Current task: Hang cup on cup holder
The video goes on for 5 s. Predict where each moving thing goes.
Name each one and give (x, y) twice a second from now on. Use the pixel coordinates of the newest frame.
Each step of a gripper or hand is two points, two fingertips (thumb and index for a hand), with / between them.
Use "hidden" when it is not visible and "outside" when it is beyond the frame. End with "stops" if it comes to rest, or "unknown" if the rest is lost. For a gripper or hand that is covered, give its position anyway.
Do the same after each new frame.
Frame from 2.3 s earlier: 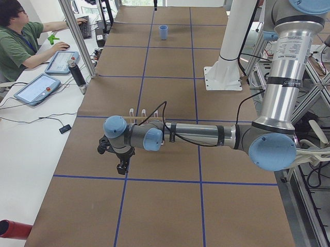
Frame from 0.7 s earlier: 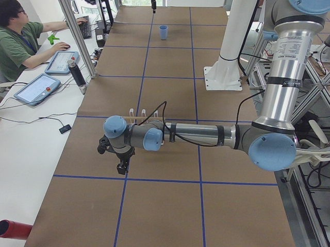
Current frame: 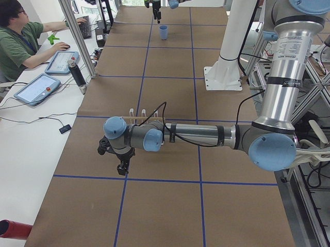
light blue cup: (163, 32) (163, 32) (163, 32) (163, 32) (163, 31) (163, 29) (159, 32) (160, 34) (165, 31) (169, 28) (173, 26)
hand on the left: (81, 23)/(87, 21) (81, 25)/(85, 23) (80, 27)/(84, 26) (80, 28)/(83, 27) (80, 27)/(83, 27) (80, 27)/(83, 27) (80, 27)/(83, 27) (78, 27)/(81, 27) (67, 25)/(69, 23) (56, 23)/(57, 20) (41, 21)/(42, 17)
robot's left gripper: (126, 172)/(133, 156) (126, 172)/(133, 156) (126, 172)/(133, 155) (126, 171)/(133, 155) (126, 171)/(133, 154) (124, 164)/(131, 149) (118, 154)/(127, 139) (115, 142)/(123, 127) (127, 119)/(131, 103) (137, 101)/(139, 85) (149, 85)/(149, 69)
robot's right gripper: (158, 24)/(155, 20) (161, 28)/(158, 25) (163, 31)/(160, 27) (164, 31)/(161, 28) (163, 29)/(163, 28) (162, 26)/(162, 26) (158, 29)/(158, 29) (160, 32)/(160, 32) (164, 33)/(164, 33) (168, 30)/(168, 30) (173, 27)/(173, 27)

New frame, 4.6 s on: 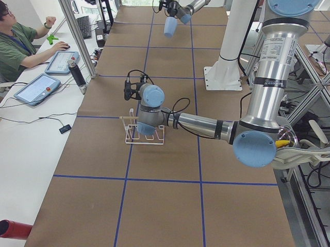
light blue cup: (170, 27) (174, 25) (177, 24) (180, 22) (182, 20) stops
hand on the right: (63, 44)/(69, 45) (62, 43)/(67, 44) (60, 43)/(66, 43) (58, 42)/(64, 42) (54, 40)/(59, 41) (52, 39)/(55, 40) stops
hand on the left: (53, 22)/(54, 20) (37, 20)/(38, 16) (21, 18)/(22, 13) (7, 16)/(8, 10) (13, 18)/(13, 12) (17, 19)/(15, 14) (16, 19)/(15, 14) (12, 23)/(10, 19) (7, 27)/(5, 25) stops
robot's left gripper: (140, 96)/(141, 80) (152, 80)/(152, 64) (159, 59)/(158, 44) (166, 46)/(164, 32) (171, 36)/(169, 23) (175, 34)/(173, 21) (178, 34)/(176, 21) (181, 32)/(178, 19) (182, 32)/(179, 20) stops
robot's right gripper: (169, 29)/(169, 29) (175, 27)/(174, 27) (178, 27)/(178, 28) (179, 25)/(178, 25) stops

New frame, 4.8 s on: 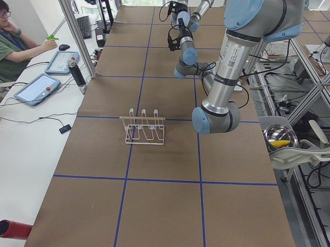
light blue cup: (184, 19) (183, 20) (183, 21) (179, 24) (170, 32) (163, 43) (158, 57) (150, 70) (140, 82) (130, 94) (128, 100)
robot's left gripper: (182, 29)/(180, 20) (183, 30)/(181, 21) (183, 31)/(181, 22) (179, 33)/(177, 23) (167, 36)/(165, 25) (165, 45)/(165, 34) (158, 58)/(159, 49) (149, 70)/(151, 63) (134, 86)/(137, 79) (125, 96)/(128, 88) (122, 99)/(125, 91)
robot's right gripper: (181, 25)/(180, 26) (181, 22)/(179, 29) (178, 18)/(175, 29) (161, 18)/(157, 27) (144, 17)/(143, 21) (137, 15)/(138, 15) (139, 14)/(137, 9) (146, 12)/(143, 7) (150, 11)/(148, 6) stops

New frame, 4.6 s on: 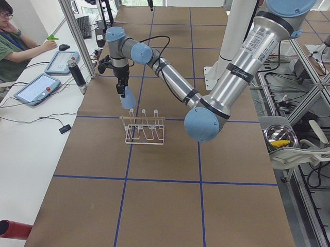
light blue cup: (127, 98) (128, 101) (129, 104) (130, 108) (132, 115) (134, 115) (134, 115) hidden (134, 115) stops
robot's left gripper: (124, 97)/(127, 89) (122, 100)/(125, 92) (122, 103)/(125, 95) (125, 108)/(128, 100) (127, 112)/(130, 102) (125, 113)/(129, 102) (119, 134)/(126, 121) (127, 178)/(133, 160) (135, 192)/(139, 173) (133, 186)/(136, 167) (133, 186)/(136, 167)
robot's right gripper: (151, 12)/(149, 7) (152, 12)/(150, 8) (152, 12)/(150, 8) (152, 12)/(150, 8) (152, 12)/(149, 8) (151, 10)/(148, 6) (155, 9)/(153, 4) (159, 6)/(158, 2) (162, 5)/(161, 1) (162, 3)/outside (162, 3)/outside

